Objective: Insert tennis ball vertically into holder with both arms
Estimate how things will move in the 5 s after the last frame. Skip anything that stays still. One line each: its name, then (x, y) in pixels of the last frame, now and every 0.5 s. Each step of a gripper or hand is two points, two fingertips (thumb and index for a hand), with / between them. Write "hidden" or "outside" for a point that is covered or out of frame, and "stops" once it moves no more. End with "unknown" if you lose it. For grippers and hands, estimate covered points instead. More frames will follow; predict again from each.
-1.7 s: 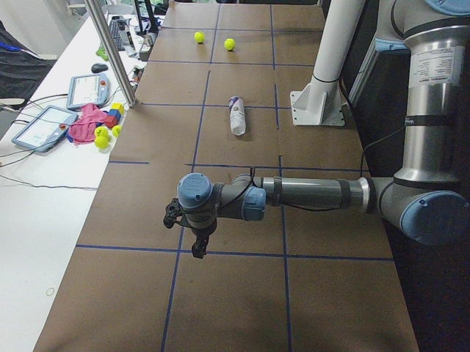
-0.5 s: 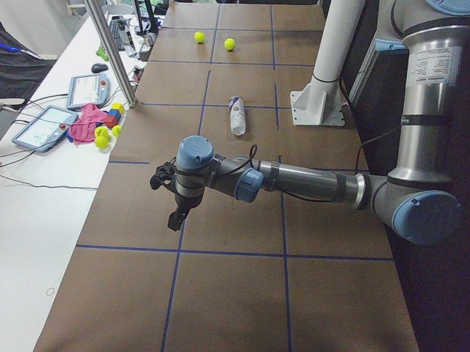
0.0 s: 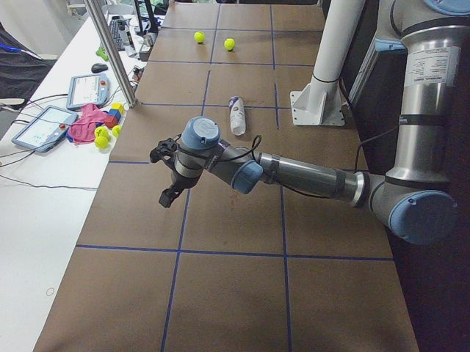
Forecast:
robot's left gripper: (167, 206)/(186, 188) (168, 159)/(191, 151) (187, 107)/(209, 103) (209, 84)/(228, 79) (222, 79)/(240, 75) (224, 85)/(241, 83) (228, 95)/(244, 95) (231, 100)/(247, 101) (232, 104)/(247, 105) (231, 107)/(247, 108) (230, 111)/(245, 112)

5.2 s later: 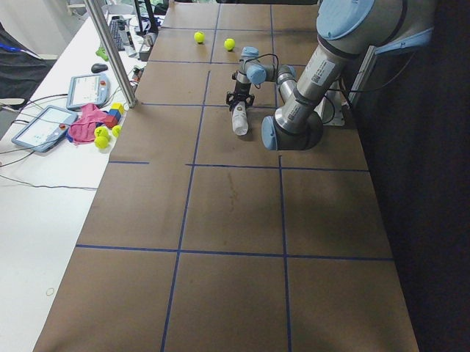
clear tennis ball can: (239, 118) (234, 102) (228, 86) (227, 69) (226, 51) (222, 58) (218, 68) (220, 76) (225, 82) (226, 85) (225, 86)
hand on the left: outside outside outside outside (43, 66)/(48, 72) (35, 79)/(39, 86) (26, 95)/(28, 102) (28, 90)/(28, 98) (33, 79)/(31, 88) (34, 77)/(33, 85) (33, 79)/(34, 85)
hand on the right: outside outside outside outside (54, 56)/(58, 61) (52, 59)/(56, 64) (50, 62)/(53, 67) (39, 64)/(43, 68) (26, 65)/(31, 69) (27, 67)/(33, 70) (35, 70)/(39, 73)
robot's left gripper: (231, 112)/(244, 113) (231, 106)/(242, 107) (221, 80)/(231, 81) (213, 52)/(224, 51) (217, 37)/(227, 35) (216, 39)/(225, 36) (209, 58)/(218, 55) (210, 71)/(220, 67) (216, 78)/(226, 74) stops

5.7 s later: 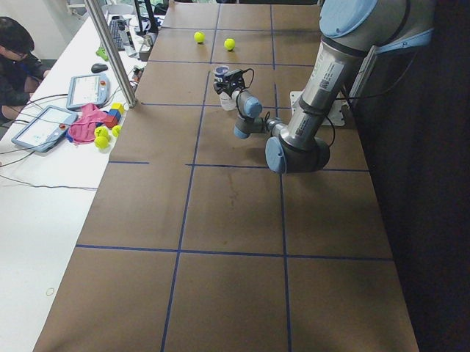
robot's right gripper: (230, 5)/outside (230, 6)/outside (230, 6)/outside (230, 6)/outside (230, 6)/outside (230, 6)/outside (230, 5)/outside (228, 4)/outside (227, 12)/(223, 6) (226, 31)/(223, 25) (227, 39)/(223, 32)

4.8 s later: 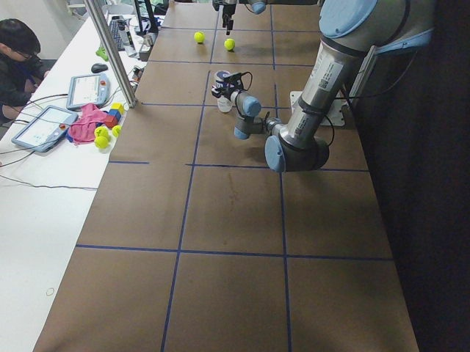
yellow tennis ball: (229, 44) (229, 44) (229, 44) (229, 44) (229, 43) (227, 42) (225, 39) (223, 41) (221, 49) (219, 57) (219, 62)
robot's right gripper: (226, 36)/(223, 30) (229, 42)/(225, 36) (228, 48)/(224, 41) (229, 50)/(225, 43) (228, 50)/(225, 45) (227, 48)/(223, 43) (220, 46)/(218, 42) (225, 44)/(224, 39) (224, 53)/(224, 49) (216, 63)/(218, 58) (217, 69)/(218, 63)

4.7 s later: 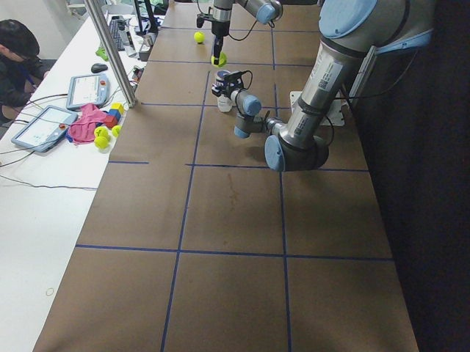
yellow tennis ball: (218, 59) (220, 63) (222, 72) (224, 94) (225, 105) stops
robot's right gripper: (216, 65)/(217, 60) (218, 70)/(219, 64) (218, 72)/(219, 66) (219, 73)/(221, 64) (219, 72)/(221, 63) (219, 66)/(219, 57) (209, 50)/(208, 42) (203, 32)/(199, 24) (199, 28)/(194, 21) (200, 33)/(194, 27) (205, 37)/(199, 31)

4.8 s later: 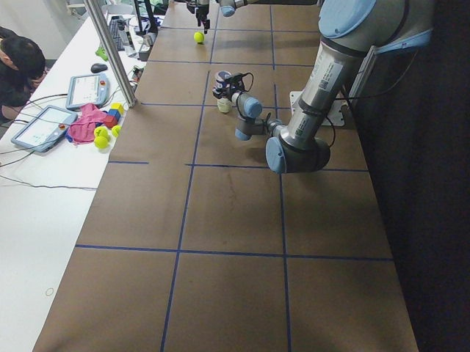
yellow tennis ball: (199, 37) (199, 37) (199, 37) (199, 37) (197, 35) (194, 32) (200, 35) (207, 40) (215, 44) (222, 51) (228, 59)
robot's right gripper: (204, 36)/(198, 29) (206, 40)/(200, 33) (206, 41)/(200, 34) (203, 42)/(197, 34) (201, 42)/(196, 35) (197, 39)/(193, 34) (193, 29)/(190, 24) (196, 32)/(195, 28) (211, 44)/(212, 40) (229, 59)/(230, 54) (230, 63)/(231, 58)

